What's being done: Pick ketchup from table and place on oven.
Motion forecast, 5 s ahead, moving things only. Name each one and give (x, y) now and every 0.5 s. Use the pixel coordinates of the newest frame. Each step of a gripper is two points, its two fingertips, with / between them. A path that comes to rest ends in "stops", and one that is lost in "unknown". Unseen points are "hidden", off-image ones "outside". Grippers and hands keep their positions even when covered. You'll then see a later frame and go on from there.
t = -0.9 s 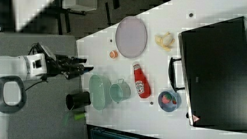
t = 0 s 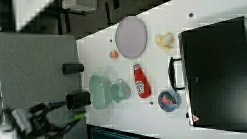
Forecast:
red plush ketchup bottle: (142, 82) (142, 82) (142, 82) (140, 82) (137, 83) (133, 83) (105, 87) (110, 87) (137, 85) (177, 82) (208, 79)
black two-finger gripper: (66, 103)/(80, 119) (109, 96)/(121, 103) (129, 87)/(138, 90) (135, 82)/(141, 83) (136, 83)/(141, 84) (135, 85)/(140, 85) (109, 90)/(114, 91) (113, 92)/(120, 94) (137, 92)/(146, 96) (172, 89)/(183, 95) (196, 85)/(209, 94)

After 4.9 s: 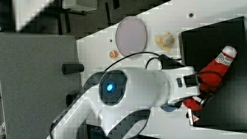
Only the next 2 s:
red plush ketchup bottle: (208, 80) (207, 77) (207, 75) (206, 73) (206, 73)
black two-finger gripper: (200, 86)/(212, 94) (183, 81)/(200, 92) (167, 77)/(189, 89) (147, 72)/(172, 86) (106, 64)/(124, 79)

